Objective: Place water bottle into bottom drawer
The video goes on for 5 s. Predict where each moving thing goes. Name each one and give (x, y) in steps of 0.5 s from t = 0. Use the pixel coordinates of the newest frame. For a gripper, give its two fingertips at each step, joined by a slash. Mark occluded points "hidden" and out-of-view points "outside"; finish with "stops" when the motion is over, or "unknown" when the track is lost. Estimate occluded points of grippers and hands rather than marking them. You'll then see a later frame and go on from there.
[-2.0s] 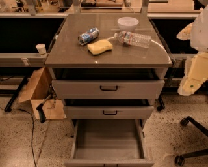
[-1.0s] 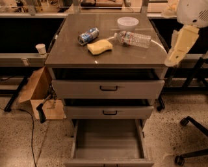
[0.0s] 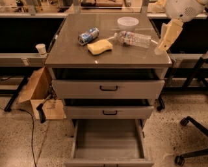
yellow-fingered robot gripper: (158, 52)/(152, 9) (153, 48)/(146, 8) (148, 44)/(141, 5) (145, 41)/(140, 4) (145, 43)/(141, 10) (144, 47)/(142, 15) (142, 49)/(140, 18) (138, 50)/(137, 20) (135, 51)/(134, 22) (132, 52)/(131, 24) (130, 53)/(129, 26)

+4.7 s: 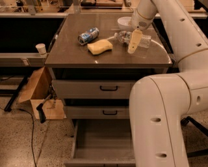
clear plastic water bottle: (134, 39) (134, 39) (134, 39) (133, 39) (133, 39) (133, 40) (134, 42) (135, 44) (135, 44) (135, 43) (134, 41)
yellow-fingered robot gripper: (131, 52)/(130, 25) (130, 54)/(129, 27) (130, 55)/(128, 29) (128, 56)/(126, 30) (127, 57)/(125, 32) (126, 57)/(123, 34) (125, 56)/(123, 37) (124, 52)/(122, 42) (124, 52)/(122, 42) (123, 52)/(121, 41) (123, 50)/(121, 39)

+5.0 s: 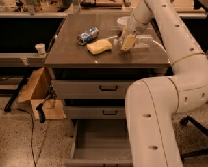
clear plastic water bottle: (134, 41) (141, 40) (146, 44) (145, 52) (137, 69) (136, 71) (136, 79) (135, 89) (131, 99) (127, 106) (123, 110)
yellow-fingered robot gripper: (123, 50)/(121, 39) (130, 48)/(127, 37) (135, 52)/(130, 39) (134, 61)/(129, 46) (126, 79)/(121, 65) (126, 82)/(120, 67) (124, 91)/(119, 75) (123, 101)/(119, 85) (119, 111)/(115, 95) (115, 117)/(111, 102) (111, 122)/(108, 107)

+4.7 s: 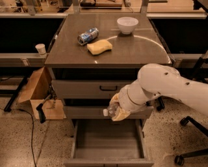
clear plastic water bottle: (125, 108) (121, 111) (120, 113) (120, 114) (119, 118) (117, 123) (117, 128) (118, 132) stops
yellow-fingered robot gripper: (114, 120)/(110, 104) (110, 123)/(107, 108) (109, 124)/(105, 109) (109, 125)/(105, 110) (108, 129)/(104, 114) (106, 134)/(103, 120) (106, 139)/(104, 124) (107, 142)/(105, 128) (108, 143)/(106, 129) stops

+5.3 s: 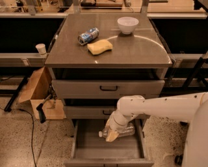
clear plastic water bottle: (118, 131) (116, 132) (115, 134) (116, 135) (116, 137) (117, 138) (117, 138) (117, 139) (116, 140) (118, 140) (118, 141)
yellow-fingered robot gripper: (107, 141)/(105, 128) (106, 141)/(104, 129) (104, 142)/(103, 130) (105, 144)/(104, 132) (107, 145)/(105, 133) (107, 145)/(106, 134) (107, 145)/(107, 134) (107, 146)/(106, 136) (107, 146)/(106, 136) (109, 147)/(108, 137) (109, 147)/(108, 137)

